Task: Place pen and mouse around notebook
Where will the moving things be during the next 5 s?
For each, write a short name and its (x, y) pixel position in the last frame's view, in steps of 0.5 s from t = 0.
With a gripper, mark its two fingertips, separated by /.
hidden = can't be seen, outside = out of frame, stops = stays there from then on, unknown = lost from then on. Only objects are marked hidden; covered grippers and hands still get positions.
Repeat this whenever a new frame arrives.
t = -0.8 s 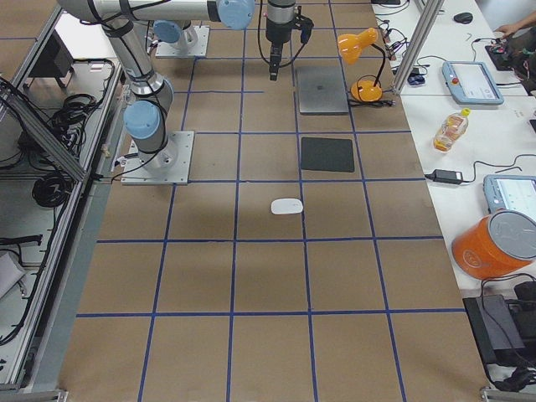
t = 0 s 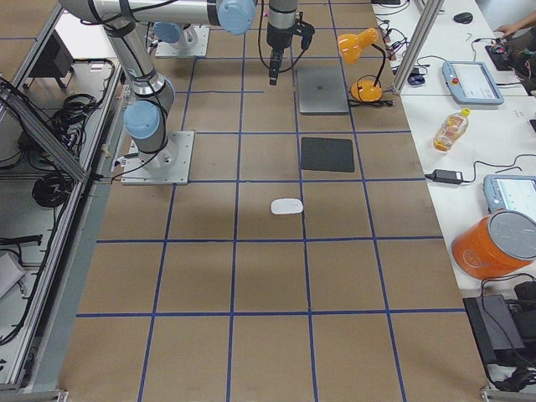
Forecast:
pink pen: hidden hidden hidden (276, 14) (276, 14) (277, 15) (279, 16) (281, 17) (276, 44) (271, 71) (272, 81)
right gripper: (273, 85)/(274, 75) (285, 121)/(286, 110) (298, 157)/(299, 145) (306, 188)/(307, 175) (305, 206)/(305, 192) (303, 213)/(303, 199) (300, 214)/(300, 201) (297, 216)/(297, 202) stops
left gripper: outside outside outside (277, 14)/(277, 8) (275, 17)/(275, 12) (275, 19)/(275, 14) (278, 20)/(277, 15) (280, 21)/(279, 17) (278, 44)/(274, 42) (275, 68)/(269, 67) (276, 78)/(270, 78)

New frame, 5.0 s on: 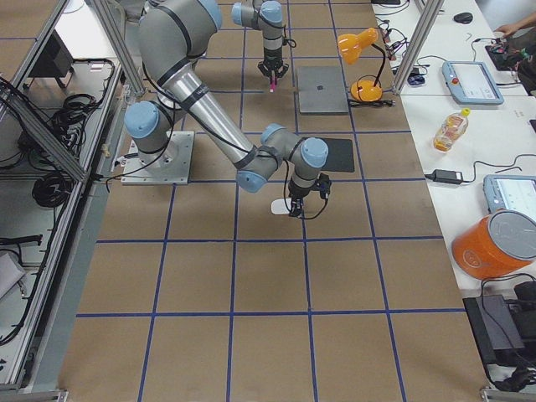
white computer mouse: (286, 206) (287, 206) (287, 205) (299, 192) (313, 177) (328, 162) (330, 157) (330, 153) stops
right gripper: (295, 216)/(295, 201) (295, 215)/(295, 201) (295, 215)/(295, 201) (306, 201)/(306, 188) (319, 185)/(319, 173) (333, 168)/(333, 157) (335, 164)/(335, 153) (335, 162)/(335, 150) (333, 156)/(333, 144) (313, 125)/(313, 114) (293, 94)/(293, 84)
left gripper: (276, 79)/(270, 79) (284, 68)/(272, 64) (292, 57)/(274, 50) outside outside outside outside outside outside outside outside

